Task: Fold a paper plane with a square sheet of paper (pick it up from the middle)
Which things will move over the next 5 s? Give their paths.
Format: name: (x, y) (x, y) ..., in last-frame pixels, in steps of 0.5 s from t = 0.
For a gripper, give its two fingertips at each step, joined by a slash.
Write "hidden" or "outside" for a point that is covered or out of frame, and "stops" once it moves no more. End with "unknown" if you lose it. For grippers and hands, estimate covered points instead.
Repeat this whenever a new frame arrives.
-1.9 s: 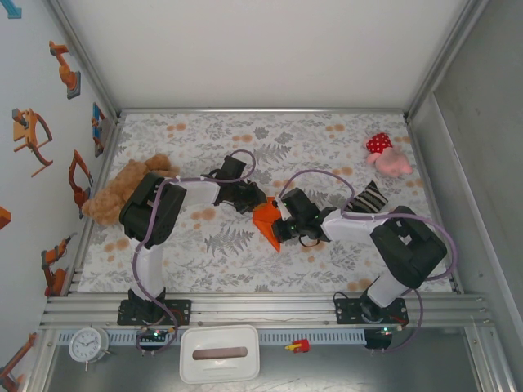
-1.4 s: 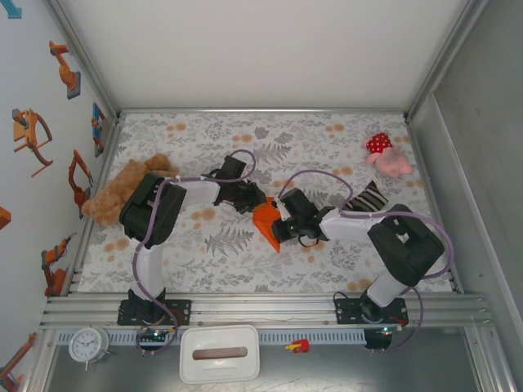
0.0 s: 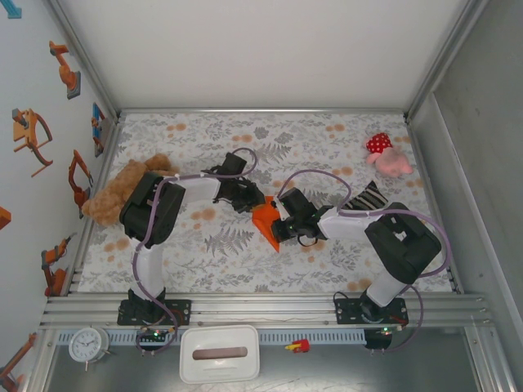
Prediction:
robot's left gripper: (263, 207)/(266, 205) (262, 206)/(265, 205) (263, 206)/(265, 205) (263, 206)/(265, 206) (263, 206)/(265, 206) (255, 198)/(260, 196) (263, 214)/(266, 213) (267, 221)/(269, 220) (264, 225)/(266, 224) stops

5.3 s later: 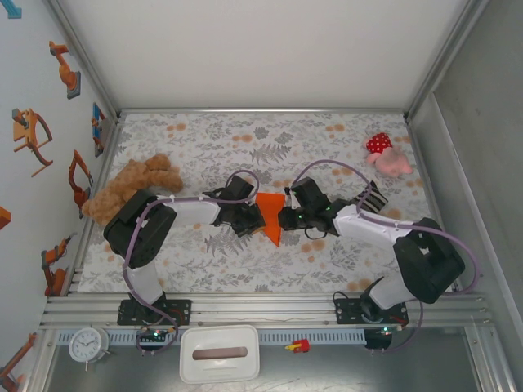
robot's right gripper: (280, 220)/(282, 220) (268, 233)/(268, 233) (269, 236)/(269, 236) (269, 237)/(269, 237) (269, 237)/(269, 237) (271, 238)/(271, 238) (283, 251)/(283, 251) (267, 231)/(268, 231) (269, 238)/(269, 238) (283, 249)/(283, 249) (269, 232)/(270, 232)

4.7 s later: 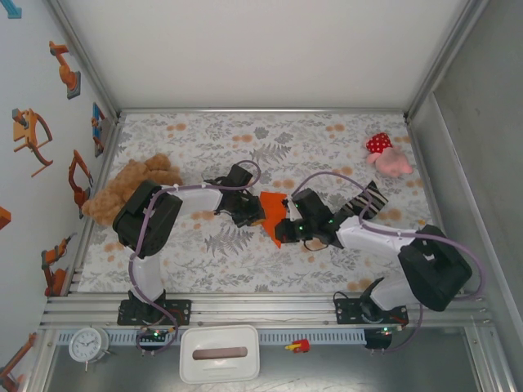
robot's left gripper: (262, 221)/(264, 220) (262, 221)/(265, 220) (259, 218)/(264, 215) (243, 205)/(248, 202) (243, 218)/(253, 212) (257, 221)/(263, 215) (255, 223)/(262, 218) (258, 222)/(265, 217) (256, 224)/(263, 218) (261, 223)/(267, 218) (265, 218)/(270, 213)
robot's right gripper: (275, 234)/(275, 234) (271, 236)/(271, 236) (272, 236)/(272, 236) (275, 238)/(276, 238) (276, 224)/(278, 224) (282, 228)/(284, 228) stops

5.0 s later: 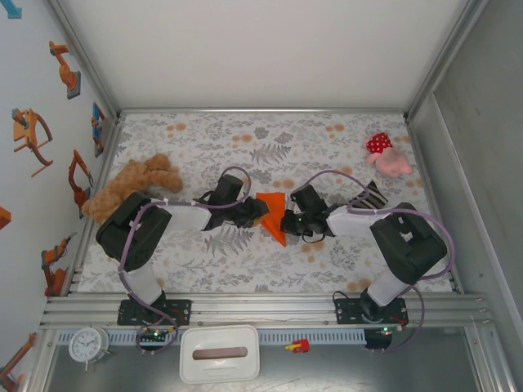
orange folded paper: (272, 214) (272, 214) (271, 212) (265, 208) (262, 207) stops
robot's left gripper: (265, 217)/(270, 213) (266, 218)/(270, 214) (263, 216)/(263, 215) (260, 208)/(261, 207) (258, 210)/(259, 210) (258, 210)/(260, 209) (257, 211)/(259, 209) (231, 205)/(238, 197) (247, 213)/(251, 209) (251, 213)/(255, 209) (251, 213)/(255, 209)
robot's right gripper: (282, 227)/(282, 227) (282, 227)/(282, 227) (286, 216)/(295, 216) (276, 228)/(285, 225) (271, 230)/(279, 226) (271, 230)/(278, 226) (274, 228)/(277, 227) (273, 226)/(273, 226) (271, 226)/(271, 226) stops

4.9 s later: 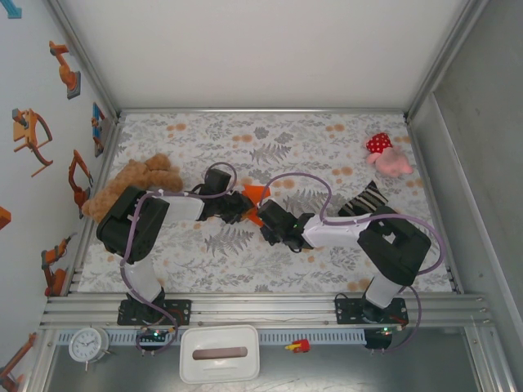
robot's left gripper: (251, 213)/(255, 209) (251, 213)/(255, 209) (251, 214)/(254, 210) (251, 215)/(254, 212) (251, 215)/(254, 212) (246, 214)/(251, 210) (235, 213)/(241, 208) (242, 214)/(249, 208) (250, 218)/(258, 213) (257, 213)/(266, 208) (255, 217)/(266, 212)

